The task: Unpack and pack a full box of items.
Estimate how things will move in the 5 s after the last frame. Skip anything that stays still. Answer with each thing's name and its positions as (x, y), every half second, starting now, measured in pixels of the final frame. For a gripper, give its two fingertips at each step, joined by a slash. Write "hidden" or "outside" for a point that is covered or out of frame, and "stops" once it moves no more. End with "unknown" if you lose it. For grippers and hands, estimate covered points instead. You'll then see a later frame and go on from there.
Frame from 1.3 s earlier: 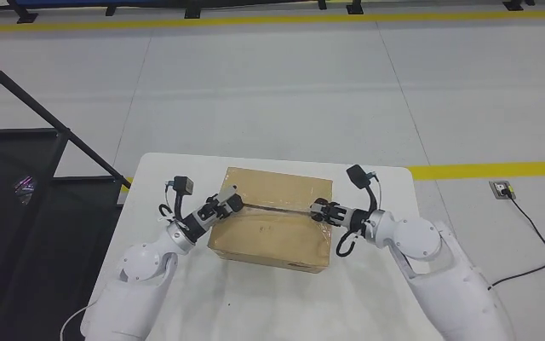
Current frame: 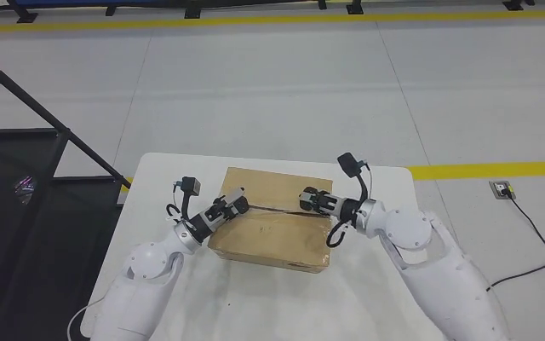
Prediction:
robot's left gripper: (244, 199)/(241, 188) (245, 199)/(241, 188) (221, 191)/(214, 180) (209, 200)/(201, 187) (225, 207)/(219, 196) (235, 210)/(230, 200) (222, 203)/(212, 192) (217, 201)/(205, 191) (214, 202)/(202, 191) (212, 203)/(200, 192) (215, 208)/(204, 198)
robot's right gripper: (298, 194)/(300, 195) (292, 203)/(292, 203) (300, 202)/(300, 202) (289, 206)/(289, 206) (271, 207)/(272, 207) (249, 212)/(250, 212) (243, 214)/(243, 214) (269, 215)/(269, 215) (306, 214)/(306, 214) (322, 206)/(322, 206) (287, 212)/(287, 212)

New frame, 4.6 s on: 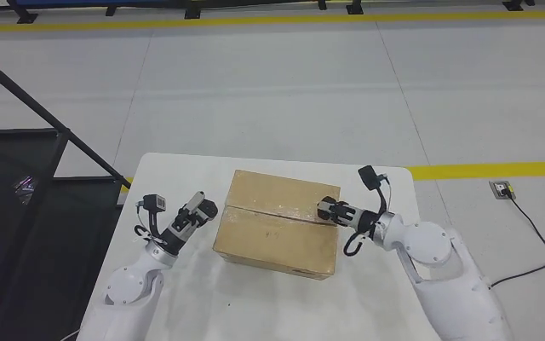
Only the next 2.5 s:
robot's left gripper: (213, 203)/(201, 192) (217, 210)/(206, 200) (224, 214)/(213, 204) (216, 210)/(202, 201) (212, 204)/(197, 195) (197, 198)/(175, 191)
robot's right gripper: (317, 204)/(317, 204) (280, 211)/(280, 211) (249, 206)/(249, 206) (237, 215)/(237, 215) (264, 216)/(265, 216) (304, 211)/(304, 211)

